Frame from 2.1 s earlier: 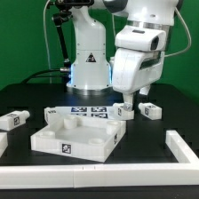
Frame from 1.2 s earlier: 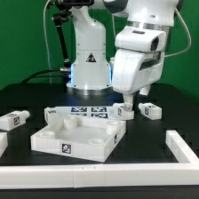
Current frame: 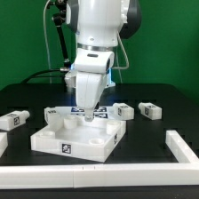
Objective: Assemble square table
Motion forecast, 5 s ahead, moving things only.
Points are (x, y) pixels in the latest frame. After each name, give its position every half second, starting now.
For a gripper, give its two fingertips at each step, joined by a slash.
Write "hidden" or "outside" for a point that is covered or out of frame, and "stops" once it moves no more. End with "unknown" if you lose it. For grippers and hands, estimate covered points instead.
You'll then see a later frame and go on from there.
white square tabletop: (80, 137) (80, 137) (80, 137) (80, 137) (84, 139) (100, 143) (114, 146) (126, 148) (130, 149) (134, 149) (137, 150)
gripper: (89, 119)/(94, 110) (85, 128)/(93, 116) (92, 130)/(100, 119) (95, 125)/(97, 123) (96, 125)/(97, 123) (117, 128)/(118, 127) (113, 130)/(113, 129) (133, 138)/(133, 136) (138, 139)/(137, 137) (140, 144)/(136, 133) (140, 144)/(136, 132)

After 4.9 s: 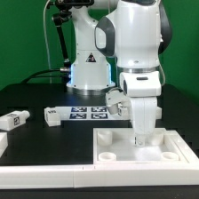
gripper: (140, 144)/(136, 132) (140, 143)/(137, 131) (150, 107)/(159, 101) (157, 108)/(173, 102) (161, 106)/(179, 102) (160, 110)/(177, 106) (154, 110)/(170, 106) (149, 110)/(166, 105) (144, 113)/(159, 109) (148, 112)/(155, 110) (149, 111)/(156, 108)

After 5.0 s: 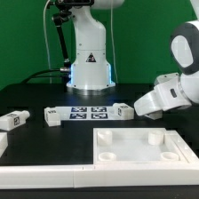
white table leg: (151, 111) (155, 99) (158, 87) (159, 82) (158, 82) (161, 84) (163, 102) (165, 118) (170, 128) (174, 133) (174, 138)
gripper: (149, 111)/(156, 108) (144, 84)/(153, 82) (151, 92)/(160, 90) (157, 74)/(168, 72) (153, 78)/(163, 78) (155, 79)/(167, 78) (155, 97)/(167, 95) (160, 117)/(172, 115) (164, 126)/(176, 123) (166, 130)/(178, 127) (166, 135)/(177, 132)

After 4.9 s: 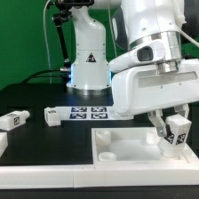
white table leg: (175, 138) (173, 138) (173, 138) (173, 138) (173, 138) (173, 138) (173, 138) (170, 138) (171, 138) (173, 138) (173, 138)
gripper: (167, 135)/(178, 132) (160, 137)/(182, 131) (158, 137)/(184, 130) (160, 131)/(187, 122) (164, 137)/(191, 124) (165, 139)/(189, 129) (168, 136)/(184, 133) (161, 132)/(178, 133) (167, 131)/(180, 134) (167, 131)/(179, 134) (158, 130)/(195, 133)

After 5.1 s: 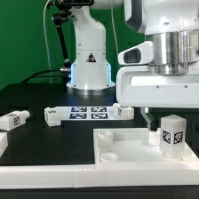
gripper: (158, 131)/(196, 132) (162, 132)/(197, 130) (168, 132)/(186, 132) (165, 132)/(180, 136) (166, 132)/(176, 137) (162, 133)/outside (160, 136)/(196, 133) (168, 135)/(185, 135) (162, 134)/(174, 138) (163, 133)/(171, 138) (161, 131)/(174, 140)

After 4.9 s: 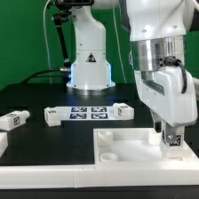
gripper: (162, 133)/(169, 138) (156, 132)/(186, 140) (160, 131)/(197, 132) (167, 133)/(185, 134) (167, 133)/(176, 137) (173, 131)/(180, 138) (164, 131)/(192, 138) (159, 134)/(195, 136) (166, 134)/(180, 137) (173, 134)/(175, 139) (174, 133)/(184, 140)

